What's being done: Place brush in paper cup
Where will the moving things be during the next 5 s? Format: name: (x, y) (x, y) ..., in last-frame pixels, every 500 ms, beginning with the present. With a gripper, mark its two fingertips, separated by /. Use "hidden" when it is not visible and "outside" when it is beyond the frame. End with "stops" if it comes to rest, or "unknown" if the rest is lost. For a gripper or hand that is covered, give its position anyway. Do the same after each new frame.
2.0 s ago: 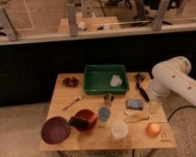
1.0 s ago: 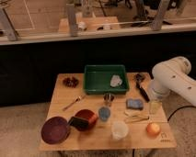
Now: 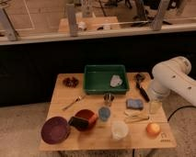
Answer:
robot's right gripper: (151, 114)/(145, 91) (151, 114)/(145, 91) (146, 107)/(143, 85) (140, 97)/(141, 78) (140, 97)/(141, 78) (140, 96)/(141, 78) (140, 96)/(144, 78) (140, 96)/(145, 80) stops

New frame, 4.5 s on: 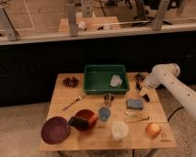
black-handled dish brush: (142, 87) (142, 87) (142, 87) (142, 87) (143, 84) (142, 83) (143, 82) (145, 82) stops
robot's right gripper: (139, 95)/(145, 80) (139, 95)/(145, 80) (139, 94)/(147, 80) (141, 93)/(150, 80) (141, 91)/(145, 85) (142, 89)/(143, 88) (144, 87)/(145, 86) (146, 86)/(146, 85) (146, 86)/(146, 85) (146, 84)/(147, 83) (148, 84)/(148, 83)

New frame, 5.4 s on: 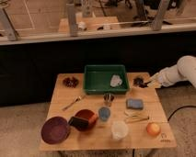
black-handled dish brush: (145, 82) (146, 86) (144, 94) (140, 103) (138, 107) (137, 115) (136, 122) (133, 125) (130, 126) (127, 128) (124, 128)
robot's right gripper: (148, 84)/(148, 83) (150, 86)/(150, 85) (154, 97)/(154, 95) (150, 107)/(149, 106) (149, 108)/(149, 106) (148, 117)/(147, 116) (147, 125)/(146, 123) (144, 127)/(143, 126) (141, 127)/(140, 125) (136, 129)/(135, 128) (133, 131)/(132, 129)

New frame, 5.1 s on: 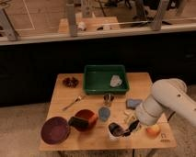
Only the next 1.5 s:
black-handled dish brush: (123, 129) (123, 128) (125, 129) (130, 130)
white paper cup: (116, 131) (116, 132) (118, 134) (122, 139)
robot's right gripper: (132, 131)/(130, 128) (137, 138)/(125, 122) (140, 140)/(122, 116) (139, 135)/(124, 111)

